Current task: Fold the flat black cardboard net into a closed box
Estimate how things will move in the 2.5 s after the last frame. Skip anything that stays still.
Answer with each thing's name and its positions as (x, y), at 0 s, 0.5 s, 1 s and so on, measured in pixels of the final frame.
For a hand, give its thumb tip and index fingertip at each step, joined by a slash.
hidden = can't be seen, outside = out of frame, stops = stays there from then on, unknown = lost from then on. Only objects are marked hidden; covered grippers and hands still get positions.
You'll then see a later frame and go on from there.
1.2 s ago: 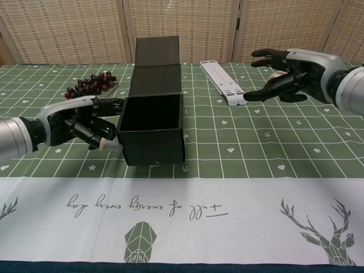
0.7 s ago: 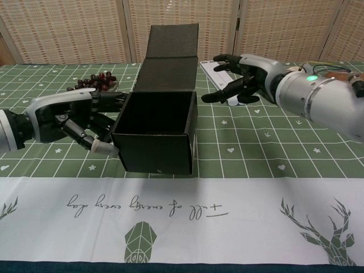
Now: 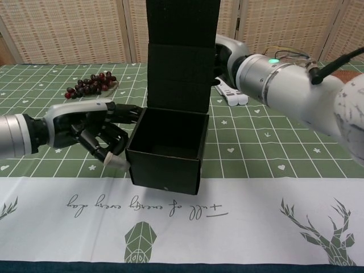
black cardboard box: (173, 108) (167, 129) (166, 136) (163, 140) (161, 141) (161, 136)
left robot hand: (129, 166)/(142, 111) (135, 155)/(136, 106) (136, 148)/(135, 106) (123, 145)/(127, 99) (104, 141)/(113, 89) (94, 136)/(106, 82)
right robot hand: (195, 85)/(189, 48) (162, 92)/(162, 50) (162, 121)/(146, 68) (168, 136)/(142, 82) (175, 144)/(143, 98) (182, 145)/(154, 113)

